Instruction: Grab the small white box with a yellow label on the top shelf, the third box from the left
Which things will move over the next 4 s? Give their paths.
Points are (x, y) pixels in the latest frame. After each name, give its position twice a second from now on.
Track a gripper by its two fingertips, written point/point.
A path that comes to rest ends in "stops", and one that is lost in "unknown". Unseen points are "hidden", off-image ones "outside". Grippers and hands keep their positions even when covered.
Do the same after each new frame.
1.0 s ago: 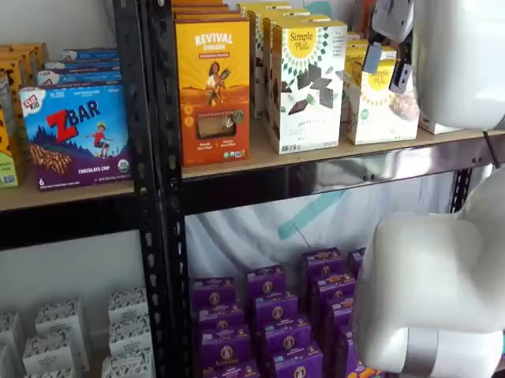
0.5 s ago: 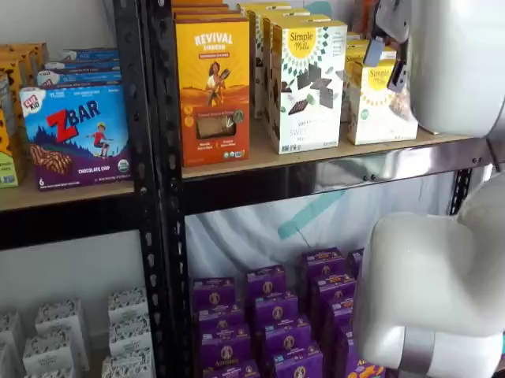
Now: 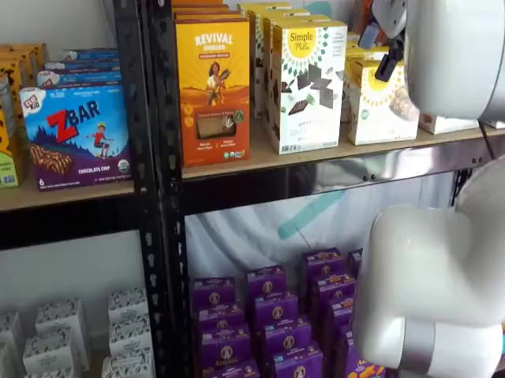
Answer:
small white box with yellow label: (383, 102) (383, 102) (383, 102) (383, 102) (383, 102) (385, 102) (386, 103) (394, 104) (394, 114)
robot gripper: (365, 47)/(381, 80) (366, 58)/(384, 86) (367, 70)/(387, 93) (369, 76)/(388, 96) (370, 79)/(387, 97) (374, 86)/(384, 97) (374, 87)/(383, 96) (382, 87)/(391, 97) (381, 94)/(392, 104)

